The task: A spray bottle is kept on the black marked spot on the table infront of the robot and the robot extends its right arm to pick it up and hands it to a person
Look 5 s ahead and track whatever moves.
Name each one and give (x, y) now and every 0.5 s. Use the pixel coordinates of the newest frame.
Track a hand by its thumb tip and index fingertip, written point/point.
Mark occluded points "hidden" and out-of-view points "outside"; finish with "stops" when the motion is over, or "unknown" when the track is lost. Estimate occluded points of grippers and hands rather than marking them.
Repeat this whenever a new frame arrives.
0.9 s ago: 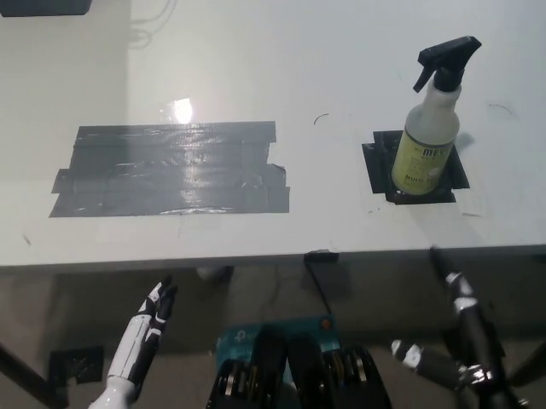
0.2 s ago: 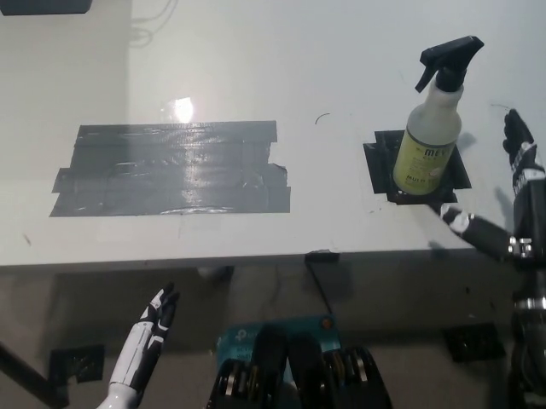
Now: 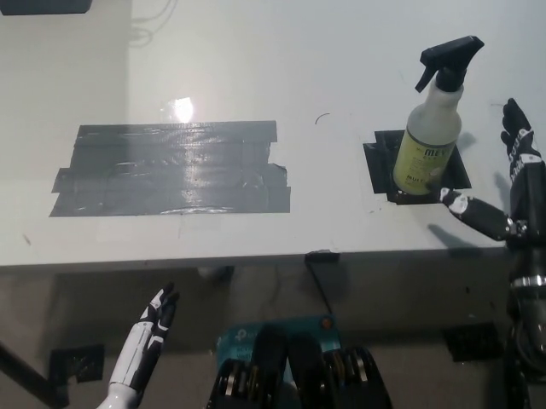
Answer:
spray bottle with yellow-green label: (434, 124) (434, 124) (434, 124) (435, 123) (437, 118) (418, 99) (335, 80) (288, 72) hidden hidden hidden
right robot hand: (429, 185)/(511, 100) (414, 163)/(488, 88) (395, 153)/(466, 85) (397, 159)/(458, 100) (402, 154)/(458, 109) (385, 126)/(439, 83) (303, 103)/(353, 52) (257, 93)/(307, 49) (271, 88)/(321, 26) (314, 116)/(363, 27) (374, 240)/(428, 148)
human hand: outside outside outside outside outside outside (244, 12)/(338, 11) (239, 13)/(290, 19) outside outside outside

